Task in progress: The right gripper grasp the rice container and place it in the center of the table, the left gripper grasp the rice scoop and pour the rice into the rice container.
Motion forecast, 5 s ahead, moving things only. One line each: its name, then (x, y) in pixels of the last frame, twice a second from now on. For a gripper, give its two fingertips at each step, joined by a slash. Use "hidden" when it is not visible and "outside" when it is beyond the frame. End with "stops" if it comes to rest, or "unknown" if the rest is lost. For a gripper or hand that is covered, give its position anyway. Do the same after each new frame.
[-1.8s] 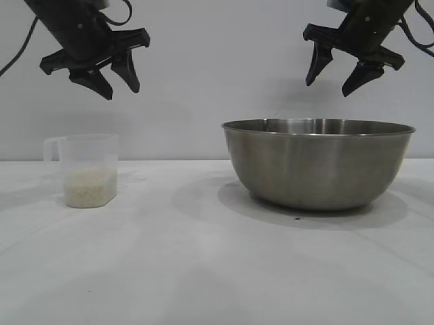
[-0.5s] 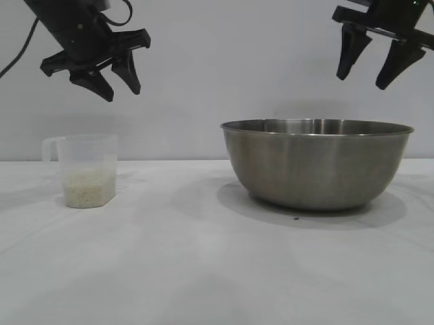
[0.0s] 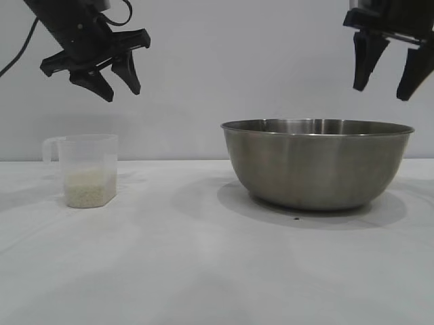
stainless steel bowl: (317, 162) (317, 161) (302, 146) (286, 146) (268, 157) (250, 168) (246, 170) stops
left gripper: (111, 101)/(138, 93) (111, 101)/(138, 93) (111, 101)/(138, 93) (111, 101)/(138, 94) (111, 102)/(138, 95) (111, 103)/(138, 95) (111, 103)/(139, 96) (111, 104)/(139, 97) (112, 107)/(140, 99) (113, 111)/(141, 103) (100, 82)/(128, 74)
right gripper: (358, 90)/(402, 100) (372, 144)/(409, 154) (370, 134)/(390, 139) (356, 127)/(376, 132) (334, 121)/(365, 130) (312, 116)/(355, 128) outside outside outside outside outside

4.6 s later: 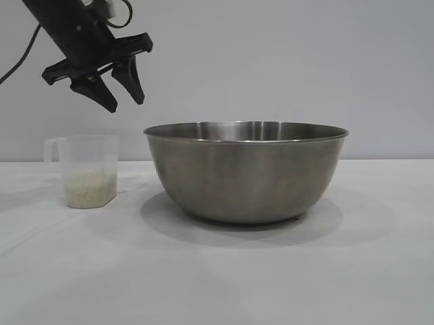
left gripper: (113, 112)/(141, 104) (97, 74)/(125, 66) (80, 37)/(109, 29) (71, 16)/(100, 8) outside outside outside outside outside outside (7, 122)/(0, 118)

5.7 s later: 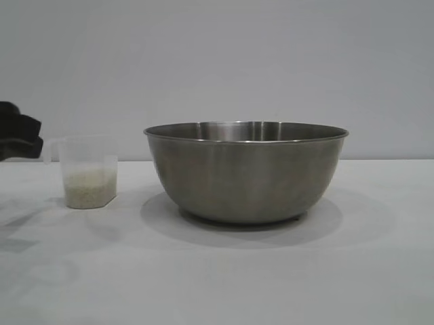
clear plastic measuring cup: (86, 170) (86, 170) (86, 170) (89, 171) (95, 171) (99, 169) (120, 169) (125, 157) (134, 99) (173, 48) (205, 45)
left gripper: (41, 148)/(38, 129) (47, 157)/(46, 138) (53, 161)/(54, 146) (59, 162)/(64, 149) (72, 161)/(77, 151) (93, 166)/(79, 150) (109, 165)/(99, 149) (114, 151)/(105, 135) (122, 88)/(119, 73) (156, 19)/(159, 15) (198, 9)/(201, 5)

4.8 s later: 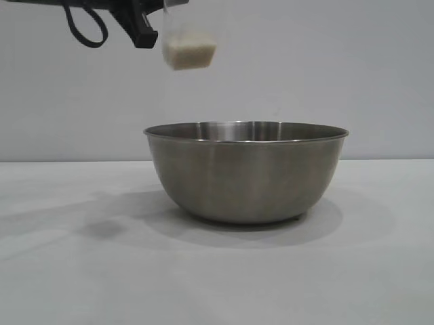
clear plastic measuring cup: (191, 34) (219, 57) (226, 85) (221, 95) (220, 97) (222, 91) (222, 91) (232, 76) (203, 53) (150, 87) (115, 118)
left gripper: (174, 0)/(176, 0) (223, 20)/(227, 12) (237, 52)/(241, 44) (239, 63)/(243, 56) (243, 66)/(247, 58) (248, 64)/(252, 56) (250, 66)/(254, 58) (246, 38)/(252, 30) (186, 23)/(187, 14) (148, 66)/(143, 60) (118, 102)/(110, 97)

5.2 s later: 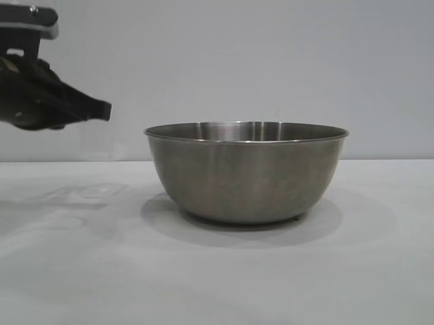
clear plastic measuring cup: (105, 128) (91, 166) (93, 166) stops
left gripper: (109, 113)/(102, 108) (97, 147)/(88, 142) (90, 158)/(74, 145) (83, 167)/(61, 146) (63, 134)/(59, 110) (46, 102)/(33, 87) (33, 50)/(3, 51) (27, 3)/(0, 4) outside outside outside

